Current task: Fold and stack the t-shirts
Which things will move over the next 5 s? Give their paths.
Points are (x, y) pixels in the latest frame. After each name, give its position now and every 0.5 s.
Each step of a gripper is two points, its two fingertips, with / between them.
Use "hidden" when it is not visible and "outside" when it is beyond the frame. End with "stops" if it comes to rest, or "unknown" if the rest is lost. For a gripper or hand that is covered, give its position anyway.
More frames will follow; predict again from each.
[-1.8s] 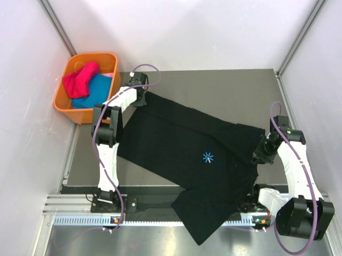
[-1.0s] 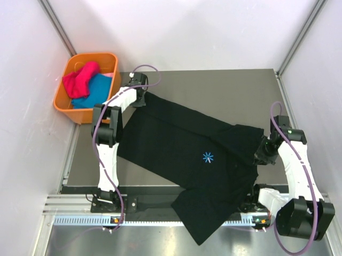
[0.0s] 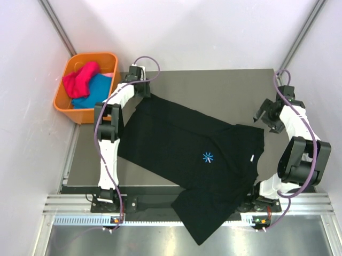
black t-shirt: (194, 156) (194, 156) (194, 154) (193, 149) (196, 141) stops
robot's left gripper: (140, 96)/(149, 96) (146, 96)/(149, 96) (148, 94)/(148, 94) (142, 91)/(142, 91) (137, 90)/(142, 88) (135, 100)/(144, 98) (155, 132)/(162, 131) (155, 136)/(162, 136) (153, 131)/(160, 132) (153, 129)/(159, 129) (151, 129)/(158, 129)
robot's right gripper: (255, 122)/(269, 130) (254, 129)/(265, 135) (254, 132)/(260, 134) (254, 122)/(254, 122) (256, 102)/(259, 104) (257, 113)/(267, 118) (229, 134)/(241, 136) (228, 136)/(234, 136) (235, 129)/(235, 129) (241, 111)/(244, 111) (233, 112)/(240, 114)

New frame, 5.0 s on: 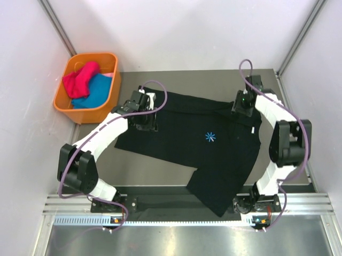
robot's left gripper: (151, 129)/(157, 129) (149, 129)/(155, 129) (149, 129)/(155, 129) (149, 129)/(155, 129) (149, 130)/(155, 130) (148, 131)/(154, 131) (148, 132)/(154, 132) (162, 132)/(167, 130) (195, 133)/(198, 132) (201, 133)/(206, 131) (207, 134)/(210, 133)
robot's right gripper: (232, 113)/(238, 115) (230, 117)/(233, 121) (228, 118)/(232, 121) (230, 118)/(231, 118) (231, 120)/(231, 120) (221, 126)/(221, 126) (211, 131)/(211, 131) (221, 121)/(232, 131) (244, 132)/(249, 135) (243, 134)/(251, 139) (242, 134)/(249, 139)

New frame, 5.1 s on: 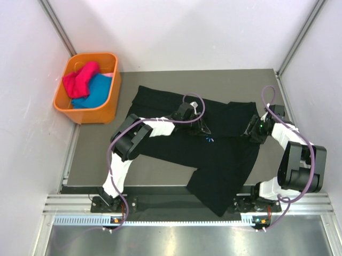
robot's left gripper: (208, 134)/(211, 133) (211, 133)/(213, 133) (214, 130)/(214, 130) (211, 133)/(211, 133) (208, 133)/(208, 133) (206, 135)/(206, 135) (206, 136)/(206, 136) (187, 132)/(190, 131) (162, 125)/(166, 125) (157, 125)/(161, 124) (157, 126)/(161, 125)
robot's right gripper: (242, 135)/(249, 140) (241, 135)/(247, 138) (245, 131)/(245, 131) (244, 133)/(244, 133) (243, 140)/(243, 140) (242, 144)/(242, 144) (242, 146)/(242, 146) (246, 129)/(257, 138) (250, 110)/(261, 117) (252, 108)/(259, 112) (259, 113)/(259, 113)

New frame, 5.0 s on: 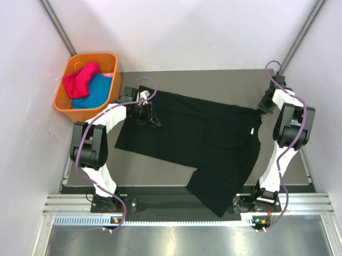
robot's left gripper: (156, 126)/(160, 124) (154, 125)/(158, 123) (155, 130)/(159, 128) (155, 128)/(159, 126) (155, 127)/(159, 125) (155, 127)/(159, 126) (155, 129)/(159, 127) (155, 130)/(159, 128) (171, 130)/(174, 129) (206, 131)/(212, 129) (214, 132)/(219, 131)
robot's right gripper: (260, 113)/(260, 113) (262, 108)/(262, 108) (263, 108)/(276, 115) (242, 133)/(254, 142) (239, 130)/(249, 138) (236, 135)/(243, 142) (242, 143)/(242, 143) (243, 144)/(246, 147) (242, 143)/(247, 148) (245, 142)/(251, 147) (246, 142)/(251, 146)

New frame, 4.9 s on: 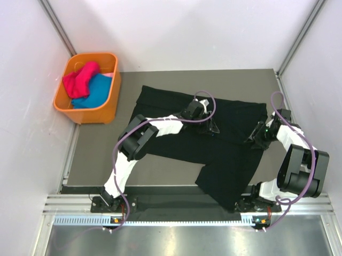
black t-shirt: (202, 138) (202, 138) (202, 138) (202, 138) (202, 138) (202, 138) (202, 138) (203, 137) (206, 136) (208, 134) (211, 131)
robot's left gripper: (214, 132)/(219, 131) (215, 133)/(216, 133) (216, 134)/(216, 134) (211, 132)/(211, 132) (211, 135)/(212, 135) (192, 129)/(195, 129) (166, 121)/(169, 121) (163, 124)/(167, 124) (158, 122)/(162, 121) (153, 111)/(159, 108) (142, 92)/(149, 89)
robot's right gripper: (245, 142)/(251, 146) (247, 143)/(250, 145) (246, 142)/(246, 142) (246, 144)/(246, 144) (247, 148)/(247, 148) (249, 134)/(261, 143) (259, 103)/(265, 107) (258, 103)/(266, 108) (263, 108)/(263, 108) (269, 100)/(269, 100) (268, 96)/(268, 96)

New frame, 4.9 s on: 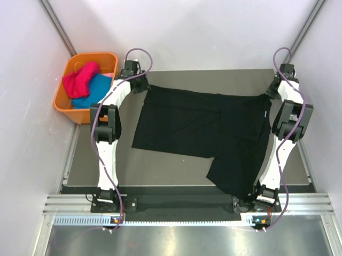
robot's left gripper: (143, 91)/(150, 89) (145, 91)/(151, 89) (151, 88)/(151, 88) (146, 87)/(146, 87) (141, 88)/(144, 86) (139, 96)/(145, 93) (144, 123)/(150, 120) (186, 122)/(195, 120) (207, 118)/(211, 117) (215, 117)/(222, 115) (219, 119)/(223, 118)
robot's right gripper: (268, 96)/(268, 96) (267, 95)/(267, 95) (266, 95)/(266, 95) (262, 92)/(262, 92) (260, 83)/(262, 86) (262, 89)/(266, 93) (249, 112)/(253, 115) (246, 126)/(255, 131) (252, 128)/(255, 130) stops

